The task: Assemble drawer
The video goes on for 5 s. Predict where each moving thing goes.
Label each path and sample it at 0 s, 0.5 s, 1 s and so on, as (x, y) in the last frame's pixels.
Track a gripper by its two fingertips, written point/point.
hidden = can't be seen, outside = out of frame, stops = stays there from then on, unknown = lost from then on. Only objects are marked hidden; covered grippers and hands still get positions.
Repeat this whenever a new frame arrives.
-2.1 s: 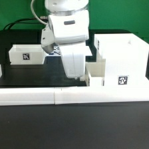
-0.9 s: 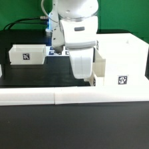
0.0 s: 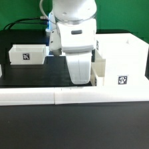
white drawer with knob: (109, 76) (113, 76) stops
gripper: (80, 80)/(79, 64) (85, 82)/(85, 66) (69, 78)/(70, 65) (66, 70)/(68, 59) (56, 59)/(63, 52) (53, 60)/(65, 53) (36, 46)/(57, 44) (37, 44)/(60, 43) (30, 46)/(52, 45) (31, 47)/(53, 45) (34, 47)/(55, 46)

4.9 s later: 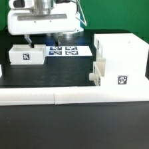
white drawer with knob: (28, 54) (28, 54) (28, 54) (29, 54) (33, 54) (37, 52) (43, 51) (44, 53) (50, 54) (55, 55) (61, 56)
gripper: (33, 47)/(54, 46) (36, 51)/(55, 50) (36, 55)/(55, 54) (41, 55)/(50, 55) (45, 55)/(46, 55) (51, 52)/(53, 52) (58, 50)/(60, 50) (55, 52)/(56, 51) (56, 51)/(57, 51) (55, 52)/(56, 51) (57, 53)/(57, 53)

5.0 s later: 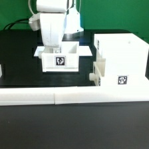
white drawer with knob: (61, 56) (66, 58) (69, 61) (74, 62) (76, 61) (78, 62) (80, 62) (81, 63) (82, 62) (83, 63) (85, 63)
gripper: (57, 53)/(57, 53) (61, 55)/(61, 54) (62, 57)/(62, 56) (64, 58)/(64, 57) (67, 58)/(67, 57) (69, 59)/(69, 58) (70, 59)/(70, 59) (71, 59)/(71, 58) (72, 59)/(72, 58) (73, 59)/(73, 58) (74, 59)/(74, 58)

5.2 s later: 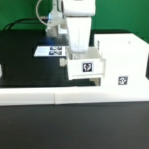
white drawer with knob: (85, 63) (86, 63) (86, 63) (86, 63) (87, 63) (87, 64) (87, 64) (87, 64) (87, 64) (87, 64) (89, 63)
gripper: (75, 60)/(75, 59) (77, 60)/(77, 59) (75, 61)/(75, 60) (76, 61)/(76, 60) (74, 62)/(74, 61) (75, 62)/(75, 61) (77, 57)/(74, 51) (61, 43)/(58, 37) (47, 44)/(45, 37) (45, 57)/(43, 48) (58, 59)/(55, 49)

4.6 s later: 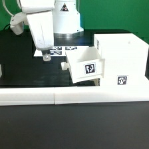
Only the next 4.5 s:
white drawer with knob: (87, 64) (90, 63) (94, 62) (97, 62) (98, 62) (105, 61) (113, 61) (115, 61) stops
gripper: (46, 58)/(44, 49) (61, 59)/(59, 49) (72, 58)/(71, 48) (59, 59)/(58, 48) (64, 60)/(64, 49) (76, 60)/(76, 49) (85, 61)/(85, 50) (86, 62)/(86, 50) (66, 54)/(71, 45) (67, 54)/(73, 46)

